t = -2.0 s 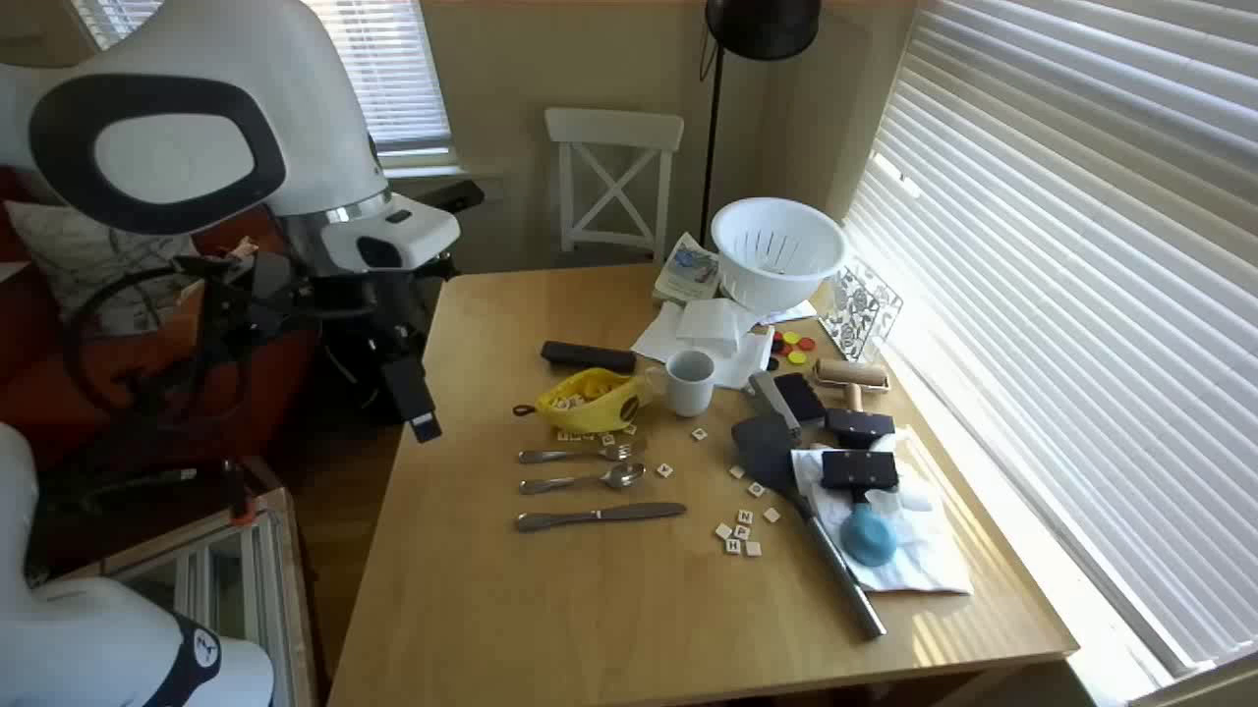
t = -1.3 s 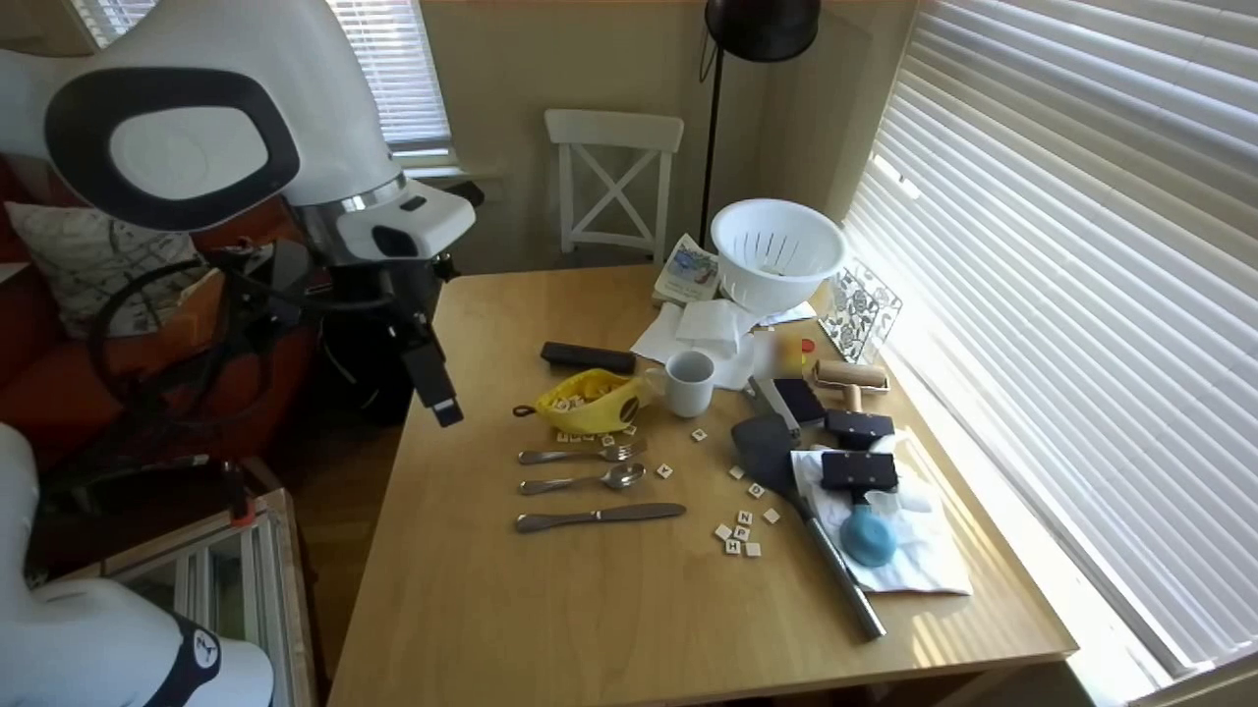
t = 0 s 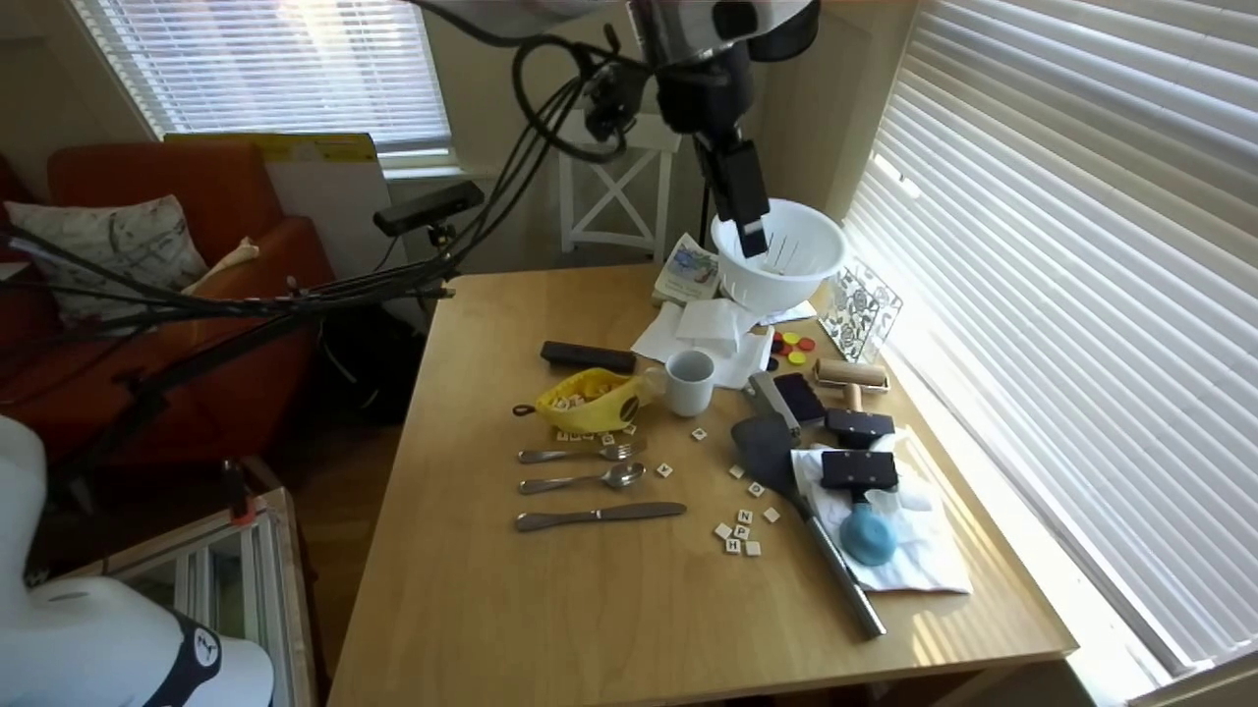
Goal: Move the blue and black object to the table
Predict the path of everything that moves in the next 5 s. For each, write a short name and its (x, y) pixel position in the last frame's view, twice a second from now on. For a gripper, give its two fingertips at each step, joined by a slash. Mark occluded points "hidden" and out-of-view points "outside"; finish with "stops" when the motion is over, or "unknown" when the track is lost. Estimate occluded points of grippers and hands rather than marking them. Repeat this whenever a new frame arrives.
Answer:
gripper: (757, 251)/(734, 219) (785, 299)/(756, 281) (786, 296)/(757, 278) (828, 285)/(798, 264) (861, 348)/(841, 317) (883, 432)/(864, 392) (855, 461)/(831, 421) (845, 464)/(815, 427) (818, 482)/(787, 451) (828, 472)/(796, 446) (835, 486)/(808, 463)

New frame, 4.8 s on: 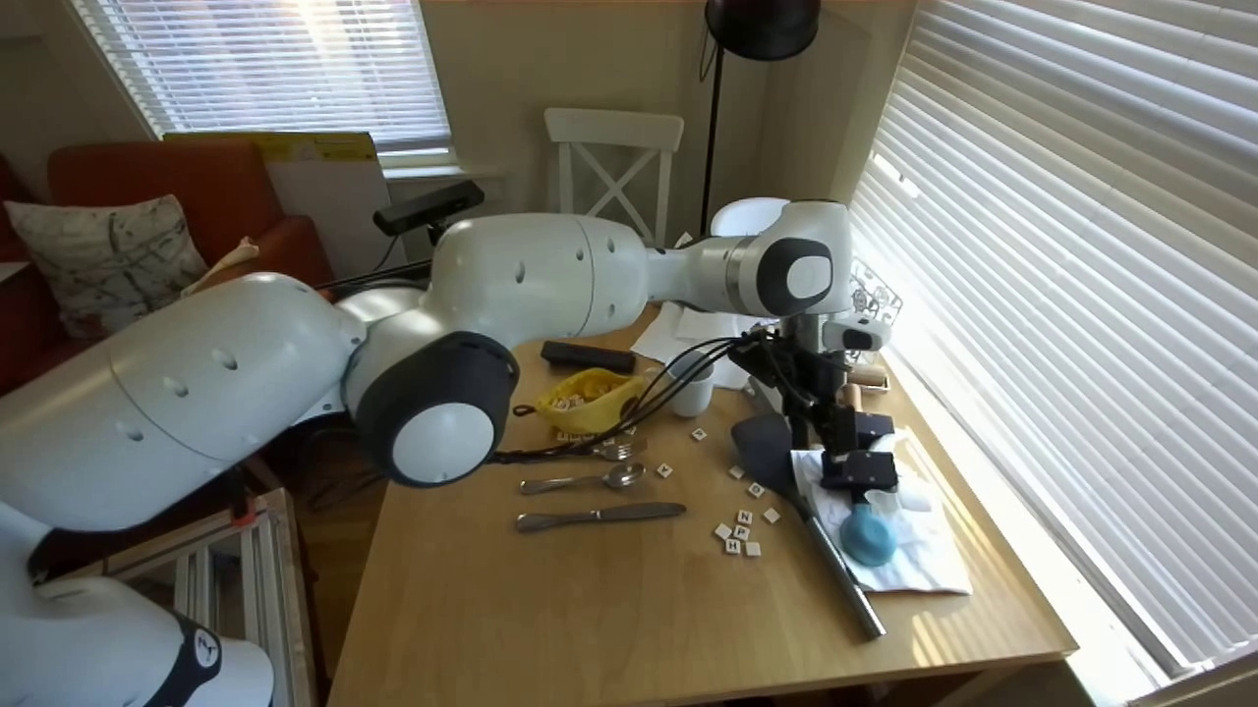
blue scoop with black block handle: (863, 503) (863, 503) (863, 503) (868, 504) (873, 506) (879, 504) (892, 492) (907, 472) (900, 457) (821, 456) (738, 470)
gripper: (835, 477)/(804, 452) (831, 492)/(805, 470) (825, 485)/(798, 464) (833, 475)/(803, 456) (846, 485)/(822, 471) (850, 478)/(842, 475) (865, 476)/(859, 473) (879, 448)/(874, 446) (881, 431)/(877, 429) (798, 412)/(798, 411) (714, 425)/(718, 426)

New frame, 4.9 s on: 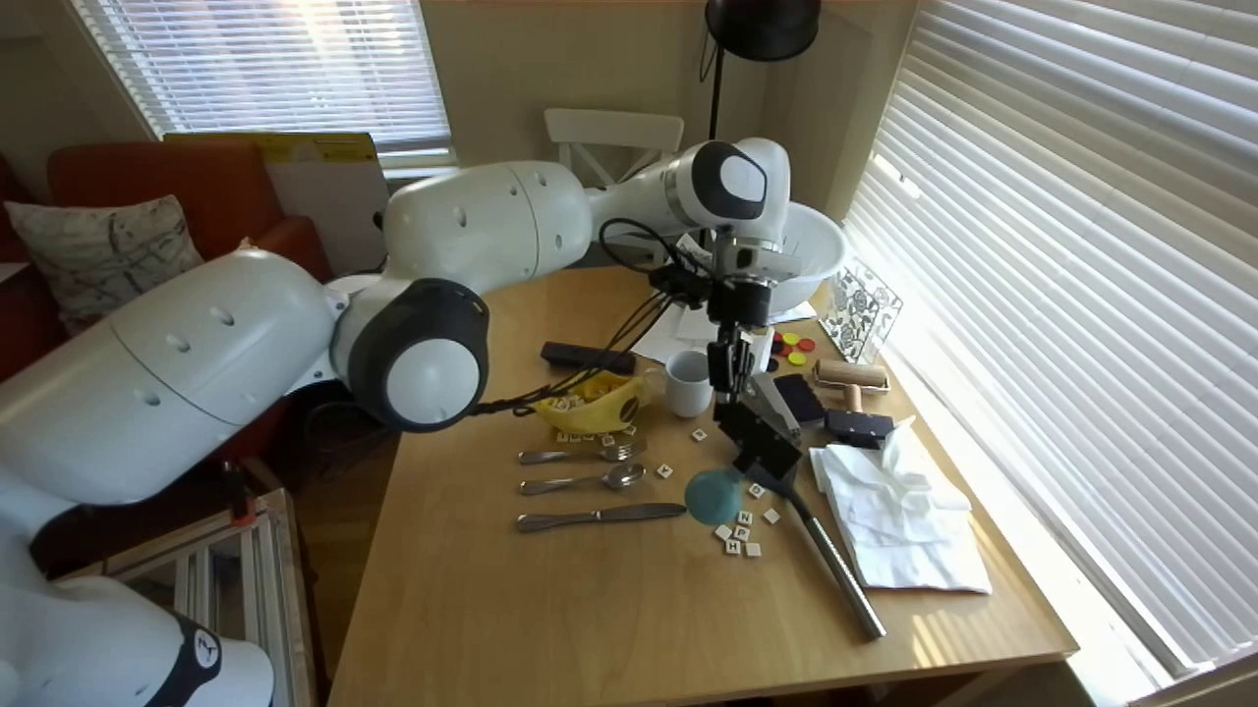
blue scoop with black block handle: (739, 464) (731, 510) (762, 546) (796, 561) (801, 568) (781, 575) (728, 589) (662, 606) (629, 608) (625, 595) (622, 583)
gripper: (722, 422)/(726, 422) (694, 465)/(698, 466) (762, 508)/(764, 505) (804, 530)/(803, 524) (815, 545)/(813, 537) (804, 566)/(800, 556) (749, 593)/(745, 582) (687, 632)/(684, 621) (667, 628)/(664, 618) (662, 611)/(659, 601) (659, 604)/(656, 594)

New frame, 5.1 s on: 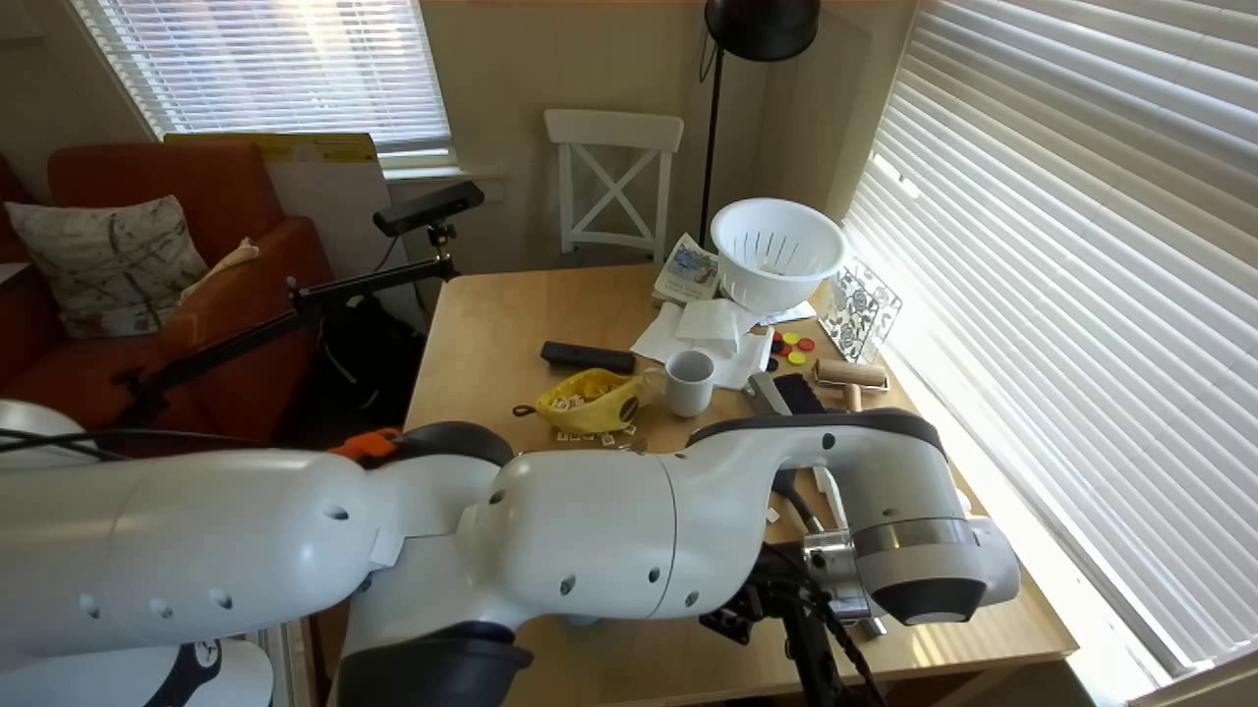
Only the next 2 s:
gripper: (659, 604)/(656, 594) (672, 613)/(663, 586) (708, 624)/(690, 560) (760, 578)/(743, 506) (810, 525)/(797, 464)

